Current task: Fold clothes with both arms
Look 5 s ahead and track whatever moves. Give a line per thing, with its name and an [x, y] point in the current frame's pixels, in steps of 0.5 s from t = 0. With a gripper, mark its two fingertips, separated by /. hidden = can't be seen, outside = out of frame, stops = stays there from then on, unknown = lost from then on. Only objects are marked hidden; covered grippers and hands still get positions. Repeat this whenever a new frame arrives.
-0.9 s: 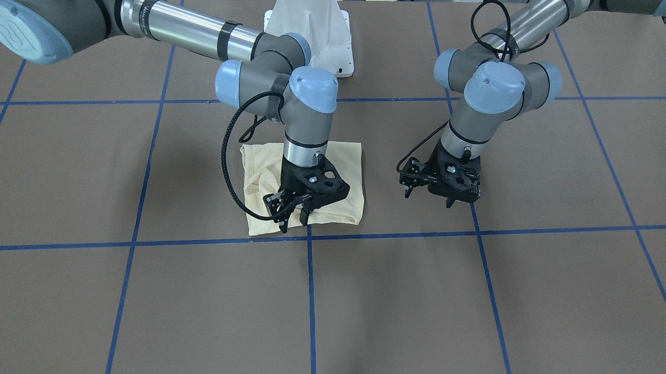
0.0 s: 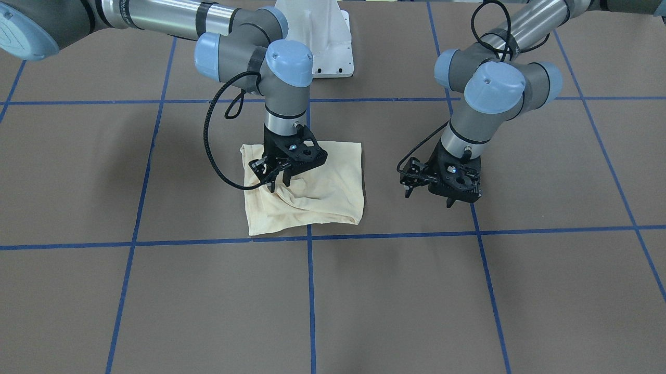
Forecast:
robot's left gripper: [446, 205]/[409, 196] [446, 205]/[409, 196] [447, 205]/[409, 196] [447, 205]/[409, 196] [446, 205]/[408, 195] [446, 201]/[408, 191] [489, 189]/[447, 177] [627, 177]/[570, 163] outside outside outside
robot's right gripper: [285, 185]/[271, 191] [281, 185]/[271, 190] [270, 195]/[269, 195] [254, 220]/[252, 220] [265, 228]/[244, 236] [258, 221]/[216, 234] [166, 211]/[114, 221] [4, 197]/outside outside outside outside

